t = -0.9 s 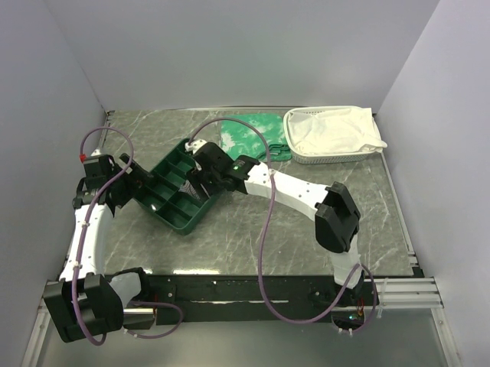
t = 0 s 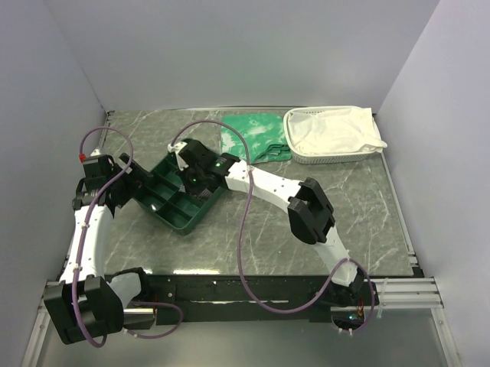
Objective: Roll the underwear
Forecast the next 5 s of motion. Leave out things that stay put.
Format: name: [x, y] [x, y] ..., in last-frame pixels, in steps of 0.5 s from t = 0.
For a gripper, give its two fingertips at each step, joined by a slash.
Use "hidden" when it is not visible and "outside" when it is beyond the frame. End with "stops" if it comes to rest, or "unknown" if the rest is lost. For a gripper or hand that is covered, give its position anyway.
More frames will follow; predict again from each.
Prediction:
robot's right gripper: [187, 193]/[187, 193] [183, 191]/[183, 191] [187, 190]/[187, 190] [187, 190]/[187, 190] [187, 191]/[188, 191] [189, 175]/[191, 174] [191, 175]/[191, 175] [190, 186]/[190, 186] [189, 187]/[189, 187] [196, 184]/[196, 184] [204, 196]/[204, 196]

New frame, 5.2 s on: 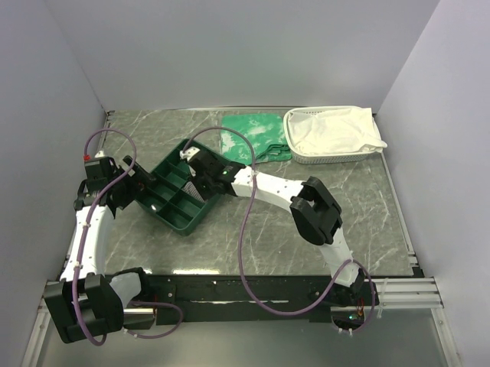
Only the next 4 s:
green divided organizer tray: [185, 185] [185, 185] [185, 185] [185, 185] [184, 185] [183, 186] [179, 170] [176, 161] [174, 154]
rolled striped underwear: [198, 191] [198, 191] [198, 191] [198, 191] [198, 191] hidden hidden hidden [175, 161]
robot's left gripper: [136, 195]/[153, 178] [136, 195]/[153, 177] [136, 195]/[153, 177] [136, 195]/[153, 177] [136, 192]/[154, 175] [135, 188]/[153, 171] [132, 185]/[151, 168] [133, 181]/[151, 165] [136, 171]/[154, 156]
robot's right gripper: [202, 194]/[202, 194] [185, 181]/[185, 181] [188, 190]/[188, 190] [189, 189]/[190, 188] [214, 177]/[216, 176] [206, 225]/[208, 223] [171, 207]/[173, 206] [181, 181]/[185, 179] [242, 163]/[266, 158]

